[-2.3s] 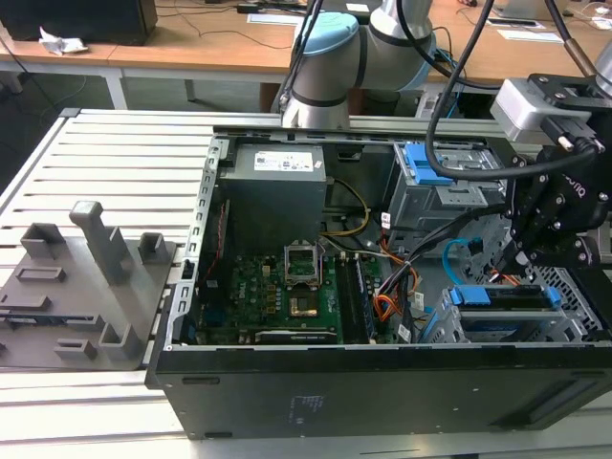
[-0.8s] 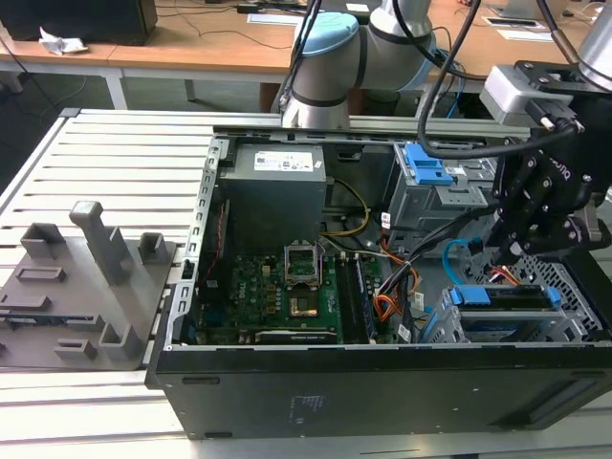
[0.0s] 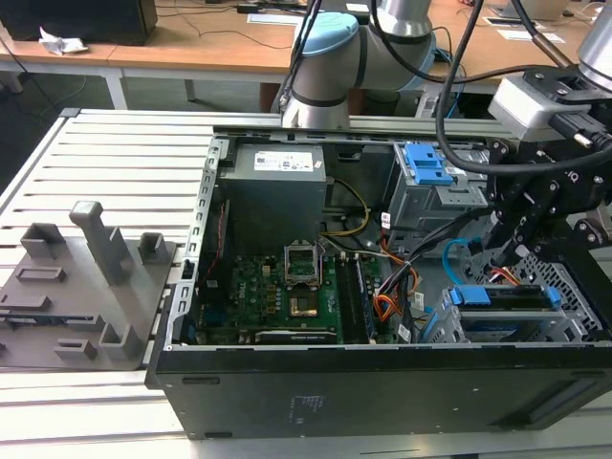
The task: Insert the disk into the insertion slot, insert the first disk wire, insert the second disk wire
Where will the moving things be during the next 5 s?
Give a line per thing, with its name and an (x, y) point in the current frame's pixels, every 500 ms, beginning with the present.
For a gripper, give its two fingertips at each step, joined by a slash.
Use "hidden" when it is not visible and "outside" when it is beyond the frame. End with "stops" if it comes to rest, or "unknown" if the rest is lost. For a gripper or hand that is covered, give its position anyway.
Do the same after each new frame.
blue SATA cable: (457, 256) (457, 256) (457, 256) (457, 256) (457, 256) (457, 256) (458, 259) (458, 263) (459, 268) (464, 272) (469, 272)
gripper: (495, 243)/(507, 259) (490, 237)/(502, 252) (490, 231)/(502, 245) (478, 228)/(490, 243) (467, 235)/(478, 250) (468, 241)/(475, 249) (469, 243)/(473, 247) (471, 246)/(475, 251) (481, 267)/(485, 272) (490, 274)/(495, 279) (500, 283)/(505, 288)

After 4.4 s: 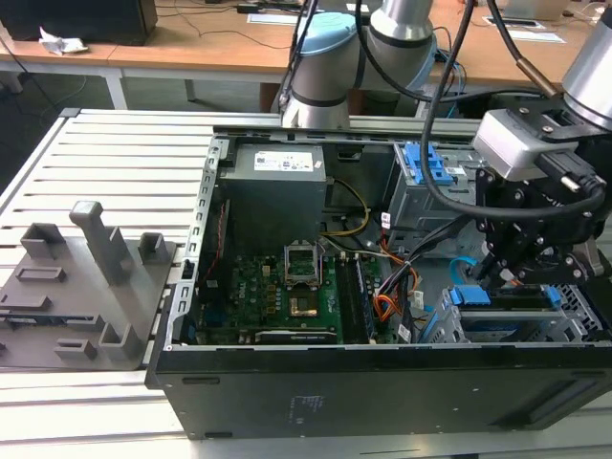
blue SATA cable: (463, 272) (468, 272) (471, 273) (472, 272) (476, 271) (479, 269) (480, 269) stops
gripper: (488, 274)/(492, 280) (499, 281)/(504, 286) (500, 283)/(505, 288) (500, 282)/(504, 288) (500, 281)/(503, 287) (500, 281)/(502, 286) (500, 280)/(501, 285) (500, 280)/(501, 285) (497, 274)/(498, 279) (499, 275)/(501, 281) (502, 276)/(504, 281)

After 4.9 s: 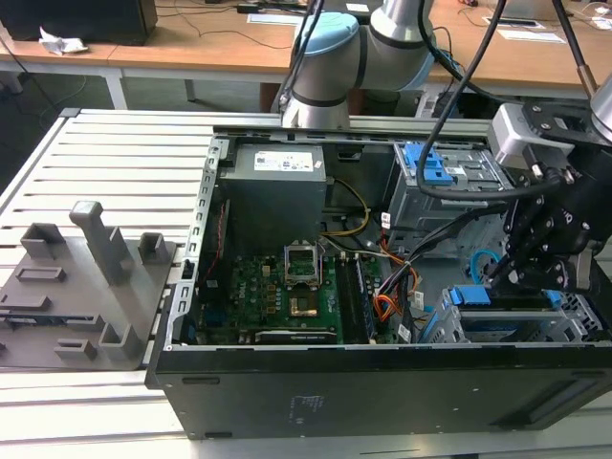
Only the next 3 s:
gripper: (502, 275)/(504, 281) (505, 275)/(507, 280) (505, 278)/(507, 283) (504, 280)/(506, 286) (503, 277)/(507, 289) (510, 268)/(514, 279) (517, 258)/(521, 270)

